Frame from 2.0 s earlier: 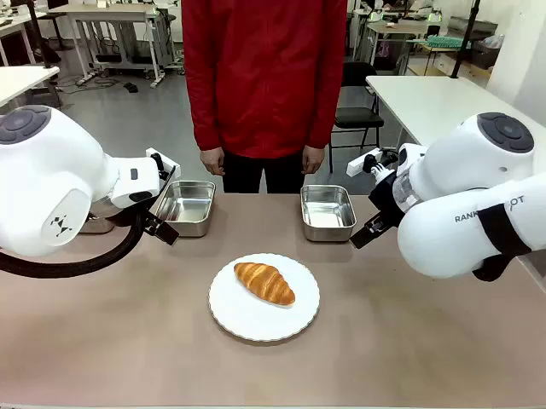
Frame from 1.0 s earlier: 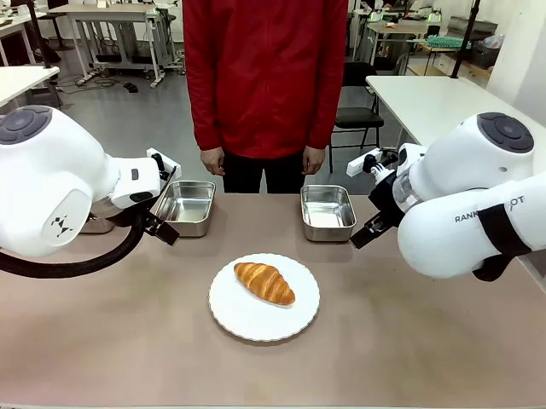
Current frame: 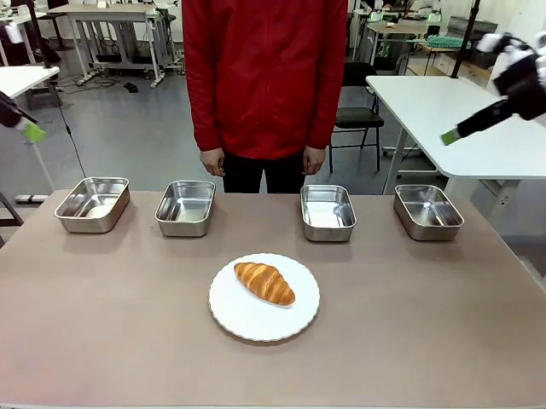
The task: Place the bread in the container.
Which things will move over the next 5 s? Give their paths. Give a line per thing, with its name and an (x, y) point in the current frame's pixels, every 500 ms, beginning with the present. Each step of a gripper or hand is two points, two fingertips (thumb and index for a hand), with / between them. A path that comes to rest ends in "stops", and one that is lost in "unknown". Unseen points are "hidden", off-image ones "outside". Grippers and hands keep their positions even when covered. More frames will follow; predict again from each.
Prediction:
robot's left gripper: (44, 139)/(38, 127) (52, 140)/(47, 128) (33, 128)/(26, 118) outside outside outside stops
robot's right gripper: (463, 134)/(440, 142) (456, 137)/(433, 145) (479, 119)/(456, 126) (502, 105)/(480, 109) stops

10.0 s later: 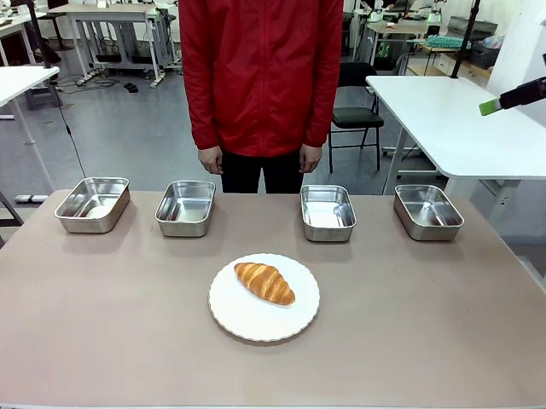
hand on the left: (220, 167)/(221, 173) (220, 167)/(221, 173) (197, 169)/(190, 177) (173, 171)/(160, 181) (128, 166)/(108, 173) (128, 167)/(108, 176) stops
hand on the right: (301, 165)/(300, 172) (301, 165)/(300, 172) (302, 165)/(302, 172) (304, 165)/(303, 172) (309, 164)/(308, 171) (325, 163)/(323, 169) (340, 161)/(339, 167) (333, 164)/(331, 170) (305, 167)/(305, 174) stops
robot's left gripper: outside outside outside outside outside outside outside outside (59, 111)/(54, 106) (141, 163)/(120, 158) (159, 173)/(133, 168)

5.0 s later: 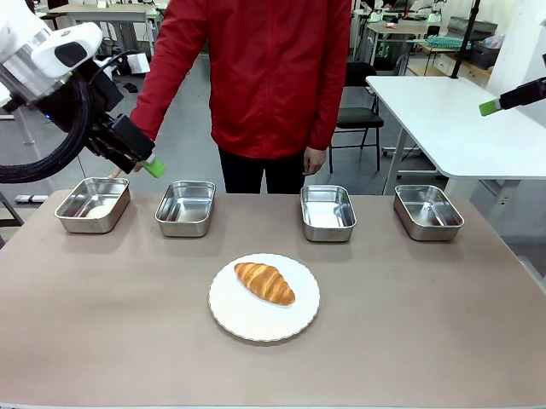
robot's left gripper: (159, 173)/(133, 168) (171, 180)/(148, 173) (231, 249)/(235, 228) (231, 246)/(236, 224) (234, 272)/(252, 243) (248, 281)/(271, 249) (250, 294)/(275, 265) (254, 298)/(281, 271) (253, 301)/(280, 274) (253, 303)/(281, 276) (255, 299)/(282, 272)

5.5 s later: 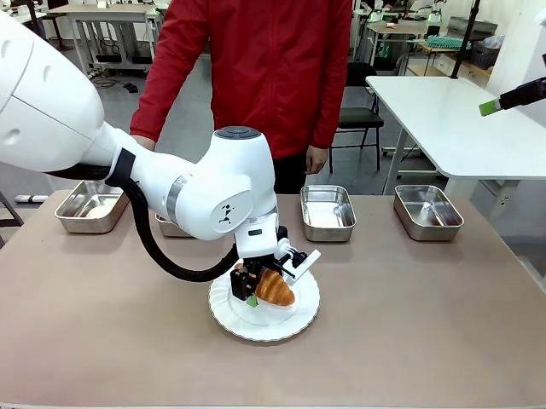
golden croissant: (265, 285) (265, 285) (265, 283) (265, 276) (230, 202) (142, 168) (108, 169) (90, 175) (78, 185) (86, 194) (93, 199)
robot's left gripper: (253, 305)/(281, 278) (255, 305)/(280, 281) (259, 301)/(277, 284) (261, 298)/(277, 283) (244, 225)/(253, 207) (148, 174)/(141, 158) (110, 185)/(96, 173) (103, 180)/(85, 170) (97, 192)/(76, 186) (101, 195)/(81, 191) (104, 194)/(80, 188)

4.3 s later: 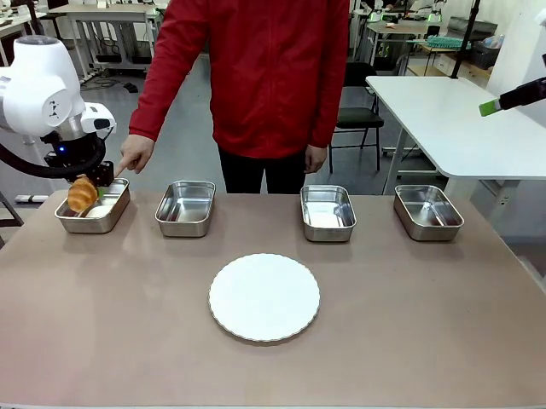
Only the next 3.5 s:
golden croissant: (84, 192) (90, 197) (96, 203) stops
hand on the left: (131, 168)/(113, 178) (131, 168)/(113, 178) (131, 169)/(113, 177) (131, 169)/(114, 176) (131, 170)/(115, 176) (162, 172)/(151, 178) (193, 174)/(187, 180) (224, 176)/(224, 182)
robot's left gripper: (100, 196)/(80, 191) (106, 194)/(77, 187) (108, 192)/(75, 183) (107, 188)/(74, 180) (109, 190)/(76, 181) (105, 181)/(70, 174) (78, 169)/(33, 163) (61, 182)/(11, 175)

